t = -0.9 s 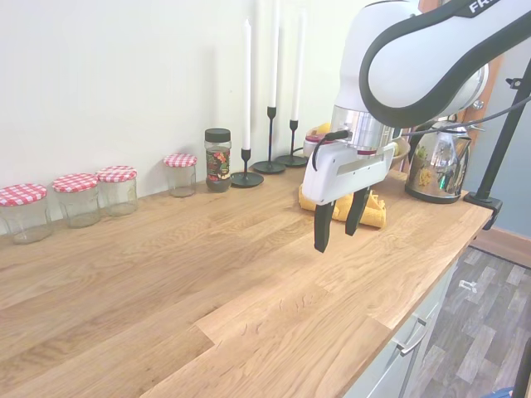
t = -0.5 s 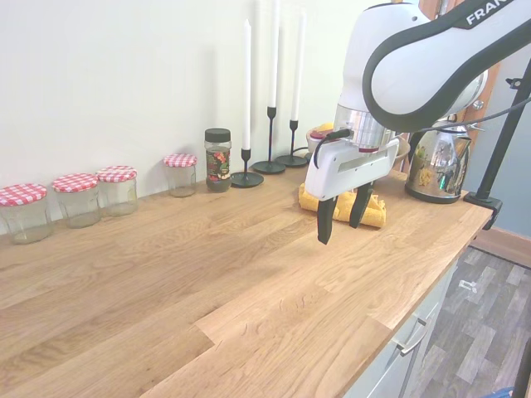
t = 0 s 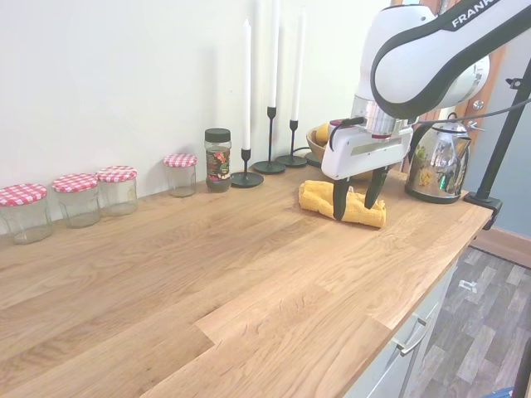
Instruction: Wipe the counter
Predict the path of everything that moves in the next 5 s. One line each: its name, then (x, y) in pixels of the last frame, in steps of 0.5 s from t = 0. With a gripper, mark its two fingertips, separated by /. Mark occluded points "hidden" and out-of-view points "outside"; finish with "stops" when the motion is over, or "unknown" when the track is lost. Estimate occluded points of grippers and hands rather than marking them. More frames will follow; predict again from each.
yellow cloth: (342, 204) (342, 204) (342, 204) (341, 205) (341, 204) (342, 203) (344, 202) (344, 202) (295, 218) (264, 233) (239, 251)
robot gripper: (339, 220)/(368, 207) (360, 212)/(388, 202) (372, 209)/(399, 201) (370, 213)/(395, 208) (370, 215)/(392, 211) (374, 213)/(389, 210) (377, 211)/(386, 209) (379, 211)/(386, 208) (331, 229)/(338, 226) (296, 248)/(303, 244) (274, 268)/(282, 262)

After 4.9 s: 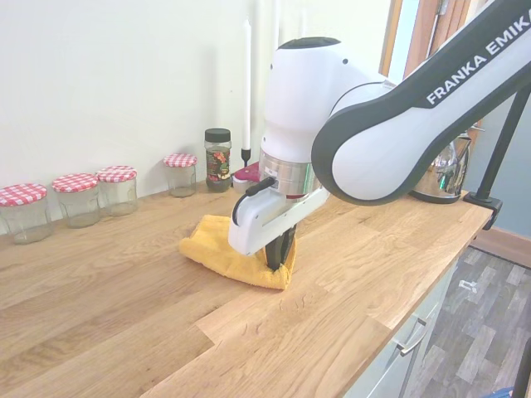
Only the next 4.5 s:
yellow cloth: (241, 250) (235, 252) (229, 253) (257, 236) (297, 218) (332, 208) (351, 203) stops
robot gripper: (274, 269)/(281, 264) (276, 261)/(284, 255) (278, 253)/(286, 246) (303, 235)/(311, 230) (339, 220)/(346, 216) (371, 211)/(378, 209) (389, 207)/(396, 205) (390, 209)/(398, 207) (384, 210)/(400, 208) (380, 208)/(405, 204)

